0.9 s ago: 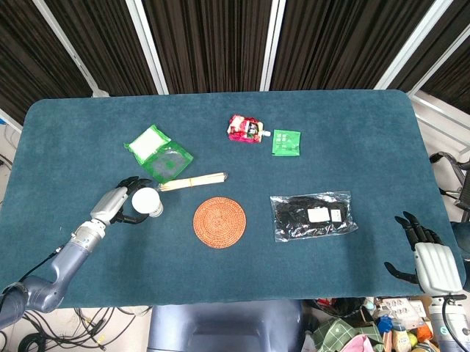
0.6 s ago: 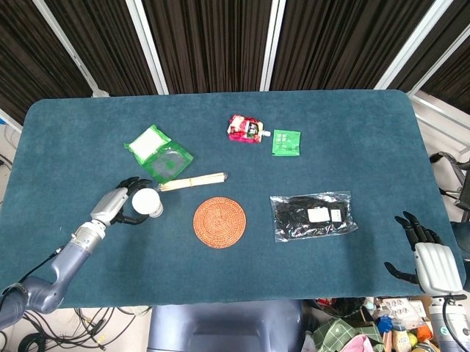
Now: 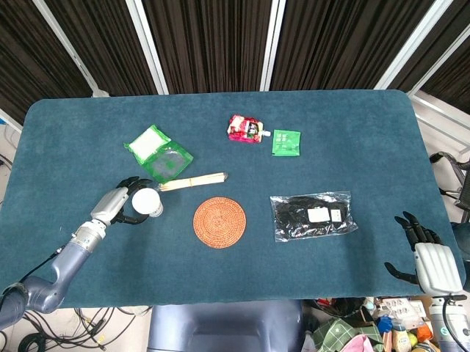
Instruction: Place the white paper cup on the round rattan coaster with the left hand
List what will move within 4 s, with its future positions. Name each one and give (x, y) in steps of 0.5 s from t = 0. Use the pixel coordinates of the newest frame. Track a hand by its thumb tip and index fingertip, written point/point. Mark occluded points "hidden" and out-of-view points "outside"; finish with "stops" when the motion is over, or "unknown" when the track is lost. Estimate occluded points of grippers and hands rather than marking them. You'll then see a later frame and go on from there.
white paper cup: (148, 202) (148, 202) (153, 199) (188, 205) (212, 214) (217, 215) stops
left robot hand: (148, 216)/(152, 181) (148, 215)/(153, 181) (153, 213)/(157, 177) (186, 219)/(195, 183) (209, 228)/(219, 191) (201, 233)/(210, 186) (158, 230)/(164, 179) (105, 241)/(104, 185) (63, 258)/(55, 200)

